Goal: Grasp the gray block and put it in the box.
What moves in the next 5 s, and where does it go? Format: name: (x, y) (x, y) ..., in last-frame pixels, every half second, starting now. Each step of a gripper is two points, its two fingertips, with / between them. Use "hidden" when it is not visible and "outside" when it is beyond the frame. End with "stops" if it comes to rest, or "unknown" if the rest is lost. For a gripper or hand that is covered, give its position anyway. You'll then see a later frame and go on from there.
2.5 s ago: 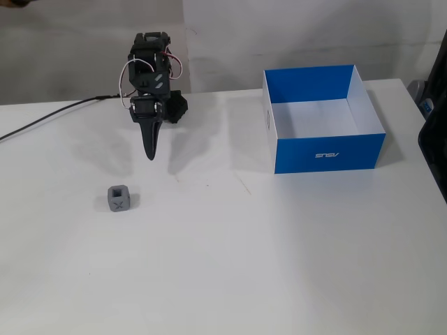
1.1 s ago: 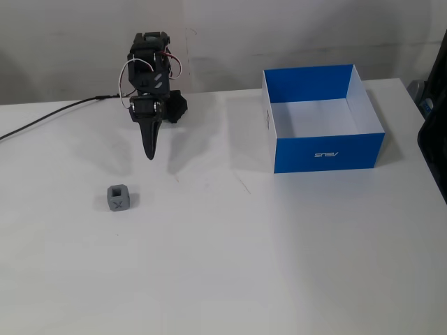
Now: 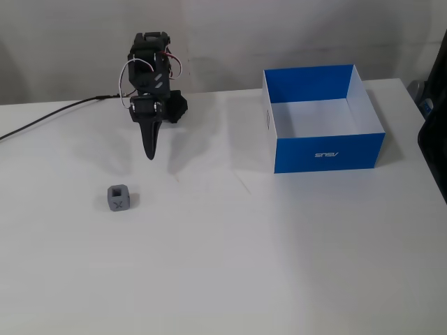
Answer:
gray block: (119, 198) (119, 198) (119, 198) (119, 198) (119, 198) (119, 198) (119, 198) (119, 198) (117, 197) (115, 195) (135, 183)
black gripper: (151, 159)/(152, 157) (154, 159)/(154, 157) (148, 155)/(149, 153) (133, 155)/(135, 153) (121, 168)/(123, 165) (110, 185)/(119, 174) (108, 197)/(120, 179) (111, 205)/(123, 184) (113, 206)/(123, 185) (114, 205)/(123, 185) (137, 193)/(141, 176)

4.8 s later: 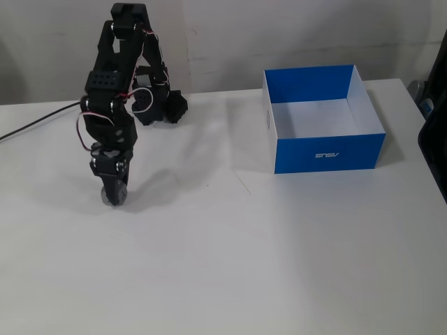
gray block: (114, 193) (166, 168) (218, 142) (267, 113) (288, 86) (285, 106) (280, 123) stops
black gripper: (115, 204)/(122, 186) (171, 175)/(169, 161) (227, 146)/(216, 136) (281, 114)/(261, 107) (301, 84)/(278, 82) (303, 77)/(282, 78) (286, 88)/(279, 88) (229, 119)/(226, 118) (181, 134)/(180, 133) (141, 148)/(142, 146) (138, 154)/(140, 152)

